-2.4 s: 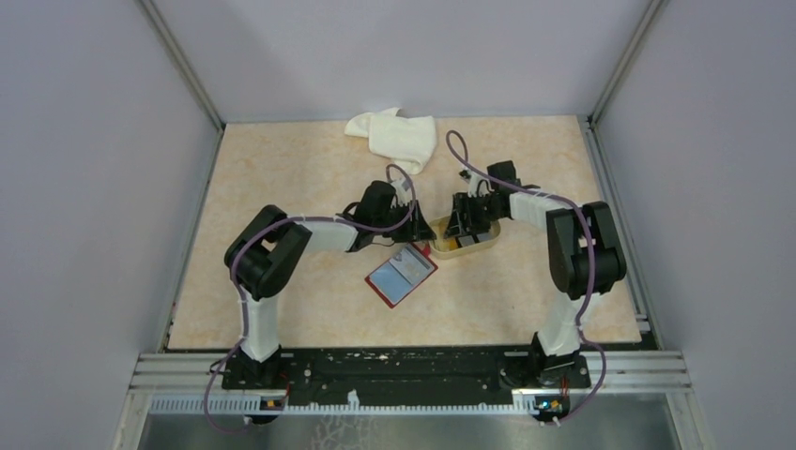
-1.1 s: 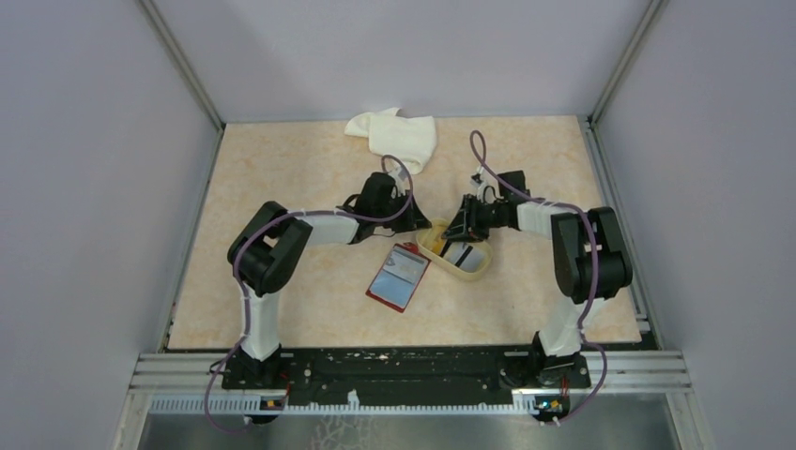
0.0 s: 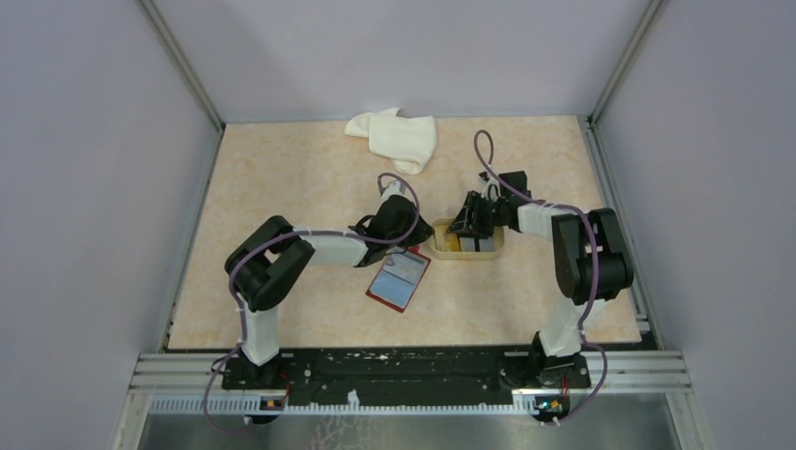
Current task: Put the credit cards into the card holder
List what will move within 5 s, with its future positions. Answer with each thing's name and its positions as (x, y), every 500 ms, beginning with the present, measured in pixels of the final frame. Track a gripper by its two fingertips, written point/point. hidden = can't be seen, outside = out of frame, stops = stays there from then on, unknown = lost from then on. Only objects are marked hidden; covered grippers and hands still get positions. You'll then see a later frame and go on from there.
black credit card: (468, 240) (468, 240) (469, 240) (472, 239) (478, 238) (479, 237) (479, 234) (483, 222) (468, 224) (442, 236) (431, 240)
robot's left gripper: (431, 232)/(433, 231) (431, 234)/(432, 234) (433, 233)/(434, 233) (434, 231)/(435, 231) (440, 232)/(453, 229) (419, 225)/(433, 224) (395, 235)/(409, 236) (379, 249)/(397, 253) (387, 267)/(395, 277) (413, 267)/(421, 280) (438, 254)/(439, 256)
robot's right gripper: (447, 231)/(455, 234) (445, 231)/(449, 233) (443, 235)/(450, 237) (445, 236)/(450, 238) (455, 236)/(460, 237) (462, 233)/(466, 235) (471, 230)/(473, 231) (484, 222)/(484, 222) (483, 202)/(483, 202) (445, 227)/(445, 227) (432, 235)/(432, 235)

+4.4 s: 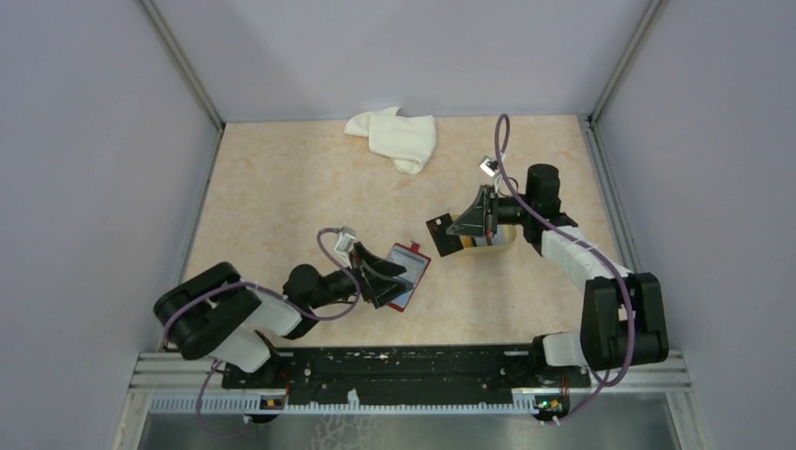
black credit card: (444, 235) (432, 238) (430, 250) (427, 262) (425, 272) (423, 274) (422, 275) (424, 260) (437, 243) stops
robot's left gripper: (406, 269)/(413, 284) (436, 252)/(440, 259) (429, 267)/(429, 267) (425, 288)/(425, 288) (422, 290)/(422, 290) (419, 294)/(419, 294) (407, 281)/(412, 290) (372, 304)/(383, 297) (417, 306)/(426, 300) (416, 310)/(419, 309) (374, 287)/(377, 286)
robot's right gripper: (446, 229)/(446, 229) (434, 233)/(434, 233) (433, 236)/(433, 227) (426, 266)/(426, 258) (423, 267)/(423, 264) (423, 267)/(423, 264) (423, 264)/(423, 263) (427, 248)/(427, 248) (442, 233)/(442, 233) stops

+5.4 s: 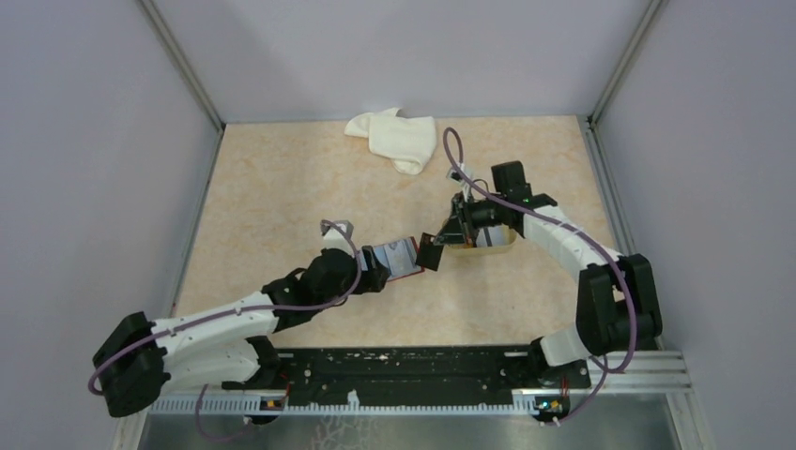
black credit card: (429, 251) (409, 250) (400, 254) (399, 251) (399, 252) (399, 258) (397, 259) (395, 260) stops
robot's left gripper: (362, 270)/(389, 270) (356, 263)/(369, 261) (357, 280)/(362, 279) (357, 273)/(364, 271) (358, 267)/(364, 266) (360, 263)/(365, 262) stops
robot's right gripper: (433, 241)/(433, 241) (405, 237)/(405, 237) (402, 245)/(403, 245) (402, 240)/(402, 240) (403, 242)/(404, 242) (403, 248)/(403, 248) (402, 250)/(402, 250) (401, 251)/(401, 251) (400, 251)/(400, 251) (396, 252)/(397, 252) (391, 250)/(393, 251)

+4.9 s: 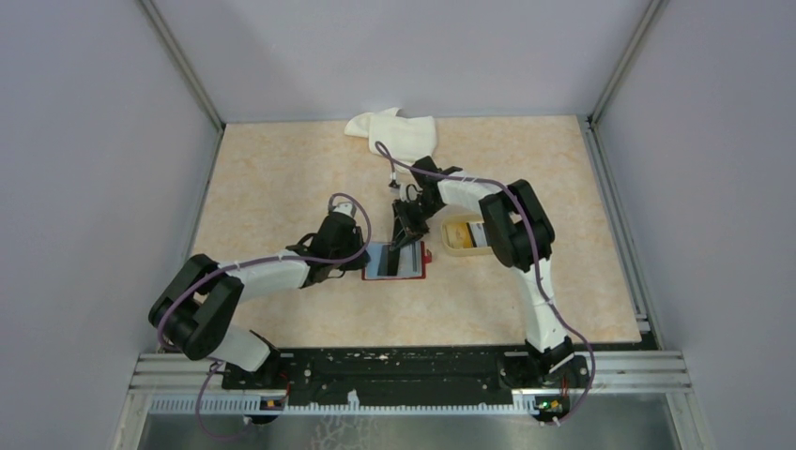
robot's left gripper: (363, 259)/(369, 258) (375, 254)/(383, 254) (404, 267)/(411, 267) (406, 256)/(414, 255) (393, 254)/(401, 253) (390, 253)/(399, 252) (405, 254)/(409, 254) (395, 253)/(400, 253) (398, 250)/(406, 251) (367, 245)/(383, 248) (357, 244)/(369, 244)
robot's right gripper: (392, 251)/(394, 251) (388, 250)/(391, 250) (388, 250)/(391, 250) (388, 250)/(391, 250) (388, 250)/(392, 250) (391, 249)/(396, 249) (391, 249)/(396, 249) (392, 249)/(398, 248) (401, 246)/(407, 244) (403, 232)/(407, 228) (414, 284)/(411, 277)

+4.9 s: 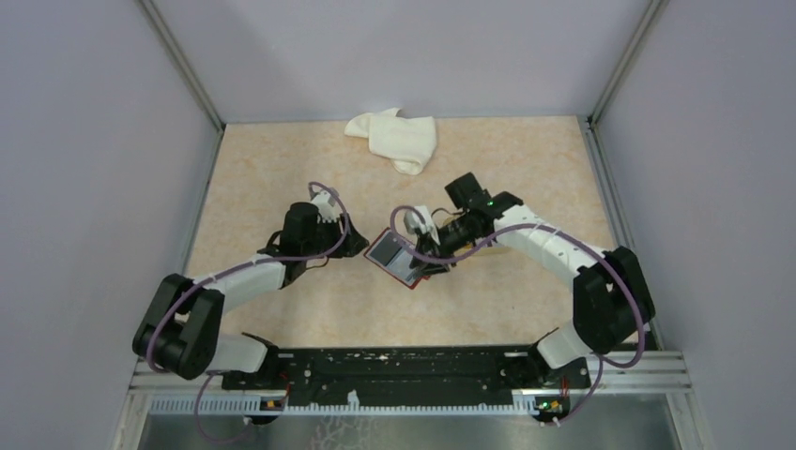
red card holder: (400, 257) (403, 257) (405, 253) (405, 249) stops
robot's left gripper: (354, 242)/(368, 242) (365, 253)/(375, 252) (368, 252)/(378, 251) (367, 251)/(377, 250) (367, 245)/(376, 244) (371, 245)/(379, 241) (374, 246)/(381, 242) (376, 246)/(382, 242) (377, 246)/(384, 241) (383, 245)/(388, 242) (384, 243)/(389, 240)
robot's right gripper: (413, 276)/(410, 268) (406, 311)/(404, 308) (407, 296)/(405, 293) (413, 281)/(412, 278) (428, 266)/(427, 261) (405, 249)/(407, 246) (409, 241)/(411, 240) stops

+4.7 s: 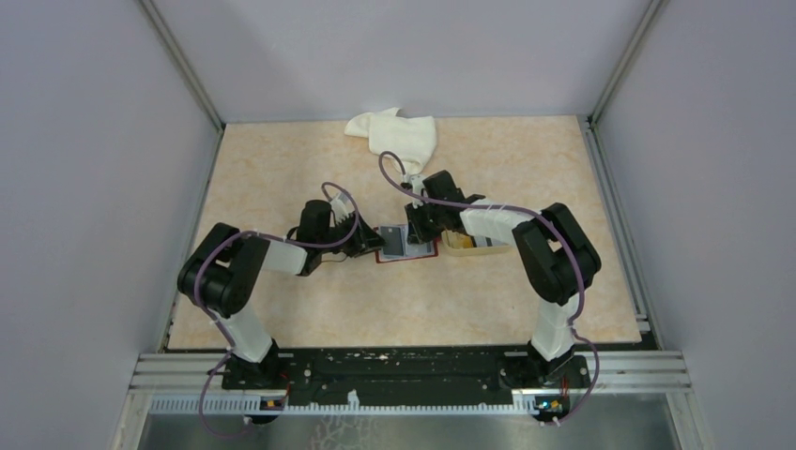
black credit card: (392, 241) hidden hidden hidden hidden hidden hidden (412, 241) (411, 245) stops
robot's left gripper: (384, 245)/(389, 242) (385, 241)/(390, 238) (393, 241)/(398, 238) (399, 239)/(403, 236) (399, 239)/(403, 236) (393, 241)/(398, 238) (387, 243)/(393, 241) (388, 244)/(388, 244) (388, 258)/(388, 258) (372, 256)/(379, 255) (358, 262)/(375, 263)
robot's right gripper: (408, 241)/(410, 240) (408, 238)/(411, 237) (401, 237)/(408, 235) (402, 233)/(410, 232) (404, 237)/(410, 237) (407, 234)/(414, 234) (408, 234)/(415, 234) (412, 227)/(420, 225) (411, 230)/(415, 223) (402, 257)/(402, 255) (414, 249)/(415, 248)

